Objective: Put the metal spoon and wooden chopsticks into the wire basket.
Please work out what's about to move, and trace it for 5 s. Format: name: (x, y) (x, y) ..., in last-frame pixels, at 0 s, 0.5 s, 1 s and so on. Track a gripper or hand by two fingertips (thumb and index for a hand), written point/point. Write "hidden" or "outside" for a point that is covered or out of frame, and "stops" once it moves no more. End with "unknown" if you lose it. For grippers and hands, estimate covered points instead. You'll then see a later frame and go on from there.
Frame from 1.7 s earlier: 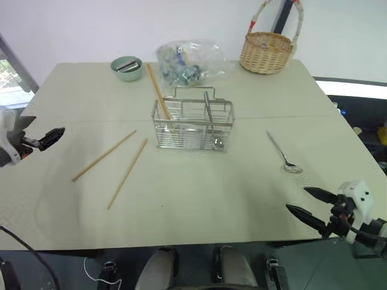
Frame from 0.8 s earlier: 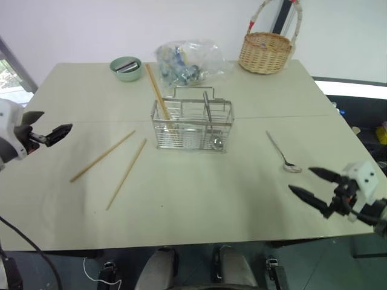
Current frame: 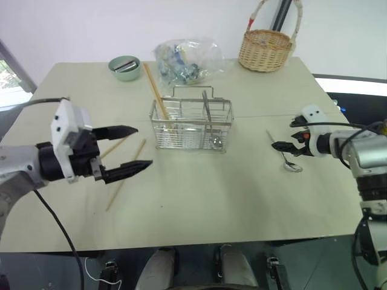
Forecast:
metal spoon: (284, 155) (280, 132) (276, 109) (262, 71) (230, 86) (205, 118) (211, 119) (217, 120) stops
wooden chopstick: (104, 156) (104, 156) (104, 156) (104, 156) (104, 156) (104, 156) (104, 156) (104, 156) (104, 155) (103, 154) (94, 84)
left gripper: (138, 130)/(153, 161) (139, 125)/(154, 156) (139, 120)/(156, 151) (137, 115)/(155, 145) (133, 110)/(153, 140) (130, 106)/(151, 137) (109, 118)/(128, 141) (89, 130)/(106, 146) (100, 139)/(110, 149) (110, 144)/(115, 148) (92, 63)/(95, 64)
right gripper: (290, 125)/(271, 144) (283, 112)/(270, 126) (277, 100)/(270, 107) (259, 69)/(258, 72) (230, 77)/(225, 79) (213, 82)/(197, 85) (230, 108)/(224, 122) (248, 134)/(250, 159) (251, 140)/(252, 165) (254, 142)/(252, 166) (253, 145)/(250, 169)

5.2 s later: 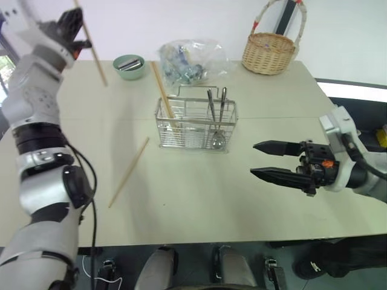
wooden chopstick: (89, 39) (166, 45) (167, 68) (167, 92) (167, 97) stops
wooden chopstick: (128, 174) (128, 174) (128, 174) (128, 174) (128, 174) (128, 174) (130, 172) (129, 140) (150, 97) (171, 54) (171, 74)
left gripper: (78, 8)/(82, 8) (165, 24)/(169, 24) (142, 37)/(155, 42) (119, 50)/(142, 60) (129, 131)/(144, 141) (135, 155)/(144, 162) (137, 156)/(141, 160) (132, 129)/(135, 131) (151, 91)/(155, 92) (170, 53)/(174, 53) (137, 46)/(153, 54)
right gripper: (253, 146)/(250, 170) (252, 148)/(247, 171) (251, 146)/(246, 167) (251, 143)/(245, 163) (249, 144)/(242, 163) (250, 143)/(242, 161) (251, 143)/(243, 160) (251, 144)/(243, 161) (251, 144)/(243, 161) (251, 145)/(243, 162) (250, 138)/(242, 156)
human hand: outside outside outside outside outside (368, 108)/(369, 113) outside outside outside (379, 120)/(373, 123) (377, 117)/(372, 117)

